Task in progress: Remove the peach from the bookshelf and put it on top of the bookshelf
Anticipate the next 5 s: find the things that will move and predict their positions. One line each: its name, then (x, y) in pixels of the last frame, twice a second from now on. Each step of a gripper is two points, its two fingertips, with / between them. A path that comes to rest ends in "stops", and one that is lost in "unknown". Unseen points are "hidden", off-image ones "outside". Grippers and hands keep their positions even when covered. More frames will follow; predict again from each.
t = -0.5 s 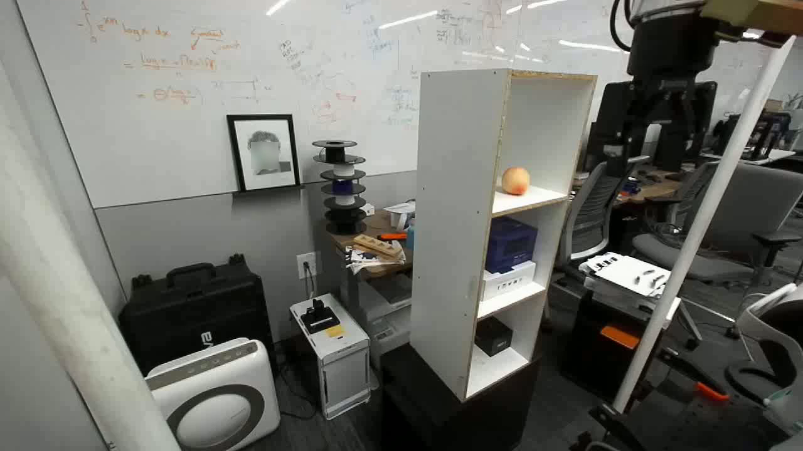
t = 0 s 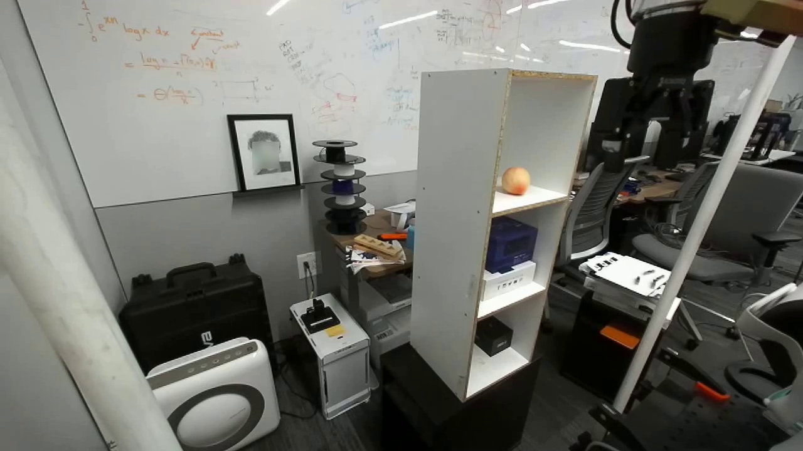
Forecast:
gripper: (663, 167)/(614, 172) (668, 162)/(624, 158) (634, 176)/(595, 169) (595, 182)/(561, 177) (567, 182)/(535, 175) (548, 182)/(517, 173) (529, 181)/(499, 170) (529, 192)/(499, 183) (539, 189)/(508, 180) (541, 182)/(512, 172) (535, 189)/(505, 180)

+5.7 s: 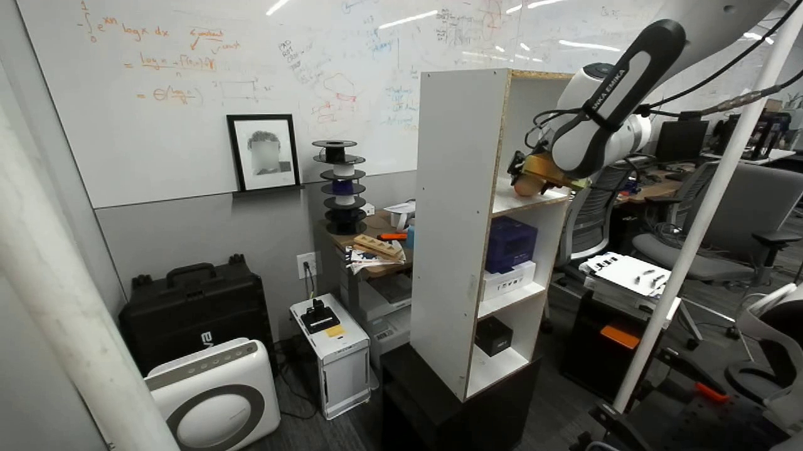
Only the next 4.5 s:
peach: (528, 183) (557, 186) (576, 137) (574, 89) (566, 45) (541, 48) (530, 54) stops
gripper: (539, 192)/(513, 185) (571, 199)/(541, 193) (591, 153)/(557, 147) (610, 61)/(574, 46) (586, 46)/(554, 29) (549, 63)/(521, 47) (543, 69)/(511, 51) (543, 52)/(509, 32) (562, 49)/(524, 28) (605, 83)/(558, 72)

